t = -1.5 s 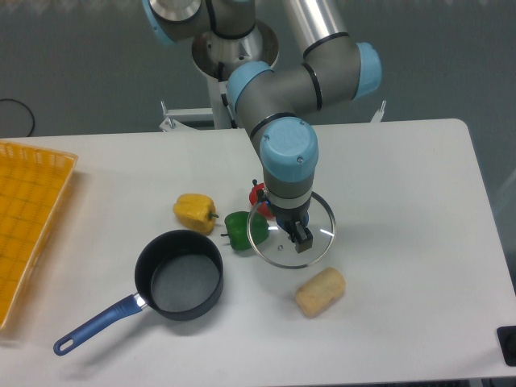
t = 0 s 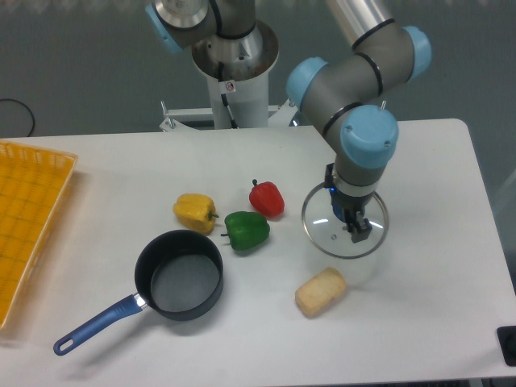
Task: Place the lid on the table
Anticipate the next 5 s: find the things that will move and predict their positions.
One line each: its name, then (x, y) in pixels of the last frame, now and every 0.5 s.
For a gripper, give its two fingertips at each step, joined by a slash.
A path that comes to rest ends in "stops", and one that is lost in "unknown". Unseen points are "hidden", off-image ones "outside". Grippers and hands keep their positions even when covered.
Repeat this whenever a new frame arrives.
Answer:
glass lid with blue knob: (345, 220) (363, 225) (373, 231) (374, 237) (374, 241) (373, 243) (373, 244) stops
gripper: (347, 227)/(335, 202) (368, 232)/(358, 207) (376, 240)/(365, 215) (376, 247)/(366, 222) (376, 251)/(366, 226) (375, 251)/(365, 227) stops

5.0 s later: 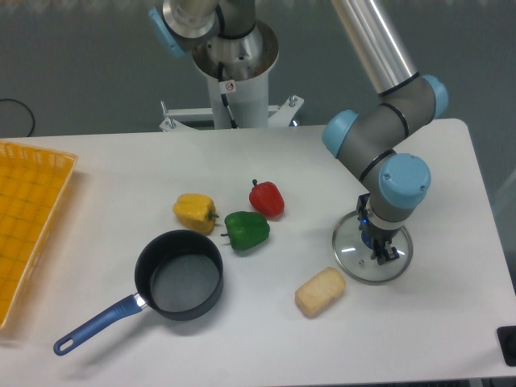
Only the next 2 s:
gripper: (376, 255)/(364, 228) (377, 258)/(363, 224) (395, 255)/(377, 217) (389, 236)/(370, 198) (365, 250)/(350, 210)

